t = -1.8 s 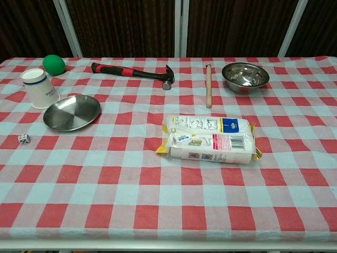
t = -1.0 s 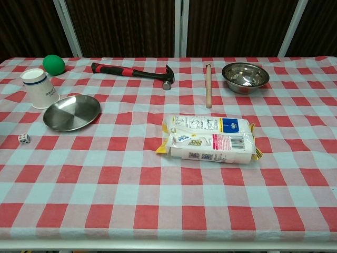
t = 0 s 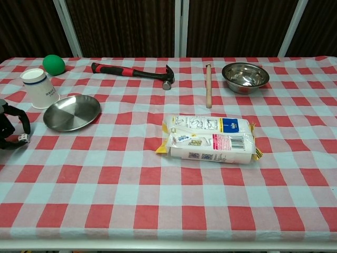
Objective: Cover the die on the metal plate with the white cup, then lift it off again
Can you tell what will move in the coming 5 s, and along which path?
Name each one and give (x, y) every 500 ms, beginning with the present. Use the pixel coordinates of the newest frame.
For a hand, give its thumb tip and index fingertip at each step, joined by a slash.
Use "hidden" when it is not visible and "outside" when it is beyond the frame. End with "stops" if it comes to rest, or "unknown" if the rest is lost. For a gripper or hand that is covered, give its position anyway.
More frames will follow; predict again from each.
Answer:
white die: (24, 139) (34, 123) (67, 115) (69, 115) (69, 115) (69, 115) (69, 115) (83, 124) (91, 129) hidden hidden
white paper cup: (41, 89) (41, 89) (41, 89) (41, 89) (41, 89) (41, 89) (41, 89) (55, 79) (63, 88) (76, 108) (78, 113)
metal plate: (72, 113) (72, 113) (72, 113) (72, 113) (72, 113) (72, 113) (72, 113) (82, 117) (86, 120) stops
robot hand: (25, 142)/(28, 132) (36, 126)/(37, 116) (64, 117)/(69, 103) (12, 86)/(0, 63) (22, 89)/(19, 63) (45, 92)/(38, 69) (42, 85)/(36, 68) (55, 78)/(51, 57) (63, 88)/(64, 66) (75, 108)/(80, 87) (77, 113)/(82, 93)

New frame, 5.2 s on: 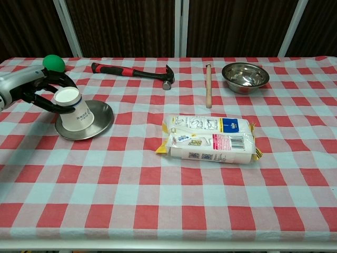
white paper cup: (74, 110) (79, 110) (82, 112) (80, 111) (73, 108) (77, 111) (80, 116) (77, 114) (67, 103) (47, 79) (45, 82)
metal plate: (84, 120) (83, 119) (83, 119) (82, 118) (81, 118) (84, 122) (86, 125) (81, 121) (73, 114) stops
robot hand: (74, 109)/(77, 89) (79, 111)/(84, 90) (82, 113)/(87, 93) (80, 111)/(84, 91) (73, 106)/(74, 86) (77, 111)/(81, 90) (80, 115)/(83, 95) (77, 113)/(80, 93) (68, 102)/(68, 82) (49, 77)/(43, 57) (38, 73)/(32, 56)

